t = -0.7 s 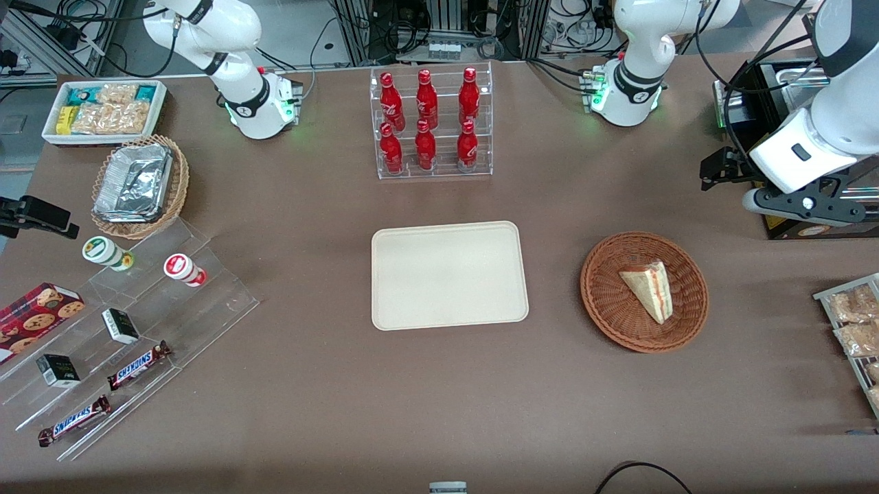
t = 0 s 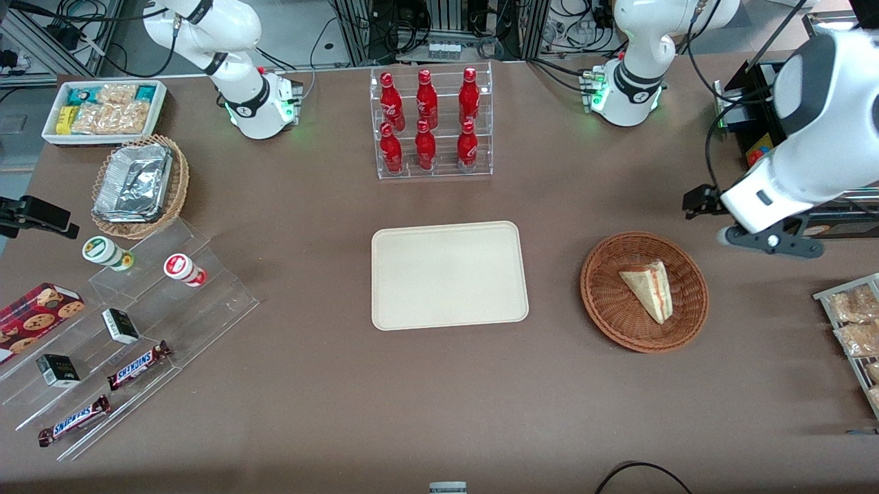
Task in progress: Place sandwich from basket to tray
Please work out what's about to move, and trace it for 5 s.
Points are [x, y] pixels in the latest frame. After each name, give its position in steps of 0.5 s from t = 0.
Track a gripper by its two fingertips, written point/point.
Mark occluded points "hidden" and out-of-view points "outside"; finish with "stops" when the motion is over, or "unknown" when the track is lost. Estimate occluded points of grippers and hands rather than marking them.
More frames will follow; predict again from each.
triangular sandwich: [650, 290] [650, 290] [650, 290] [650, 290] [650, 290] [650, 290] [650, 287] [620, 282] [542, 278] [470, 276] [453, 275]
gripper: [690, 215]/[741, 224] [665, 249]/[709, 257] [658, 270]/[699, 268] [657, 280]/[686, 258] [646, 282]/[673, 260] [638, 285]/[664, 265] [643, 281]/[653, 273] [631, 263]/[637, 260] [541, 256]/[548, 255] [458, 257]/[464, 256] [440, 260]/[446, 258]

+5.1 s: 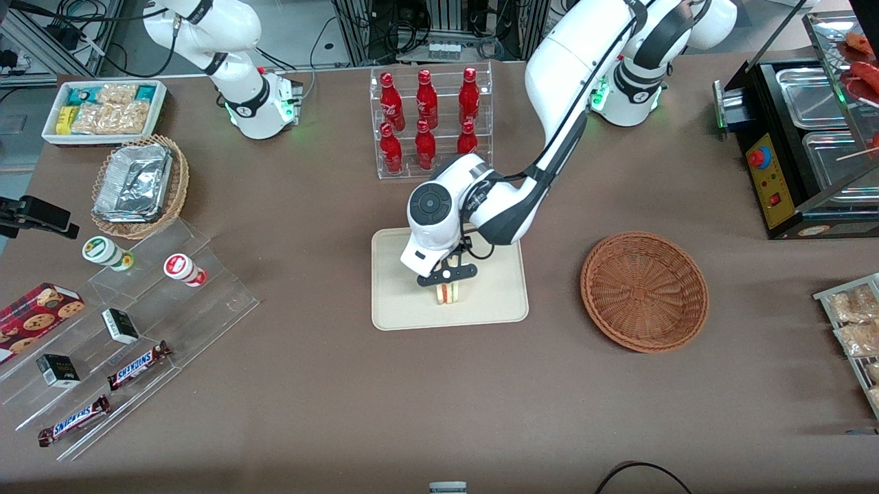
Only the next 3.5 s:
gripper: [442, 259]/[448, 257] [444, 255]/[450, 254] [436, 259]/[456, 253] [437, 243]/[478, 237] [537, 263]/[583, 262] [637, 248]/[687, 254] [698, 215]/[751, 224] [750, 168]/[807, 175]

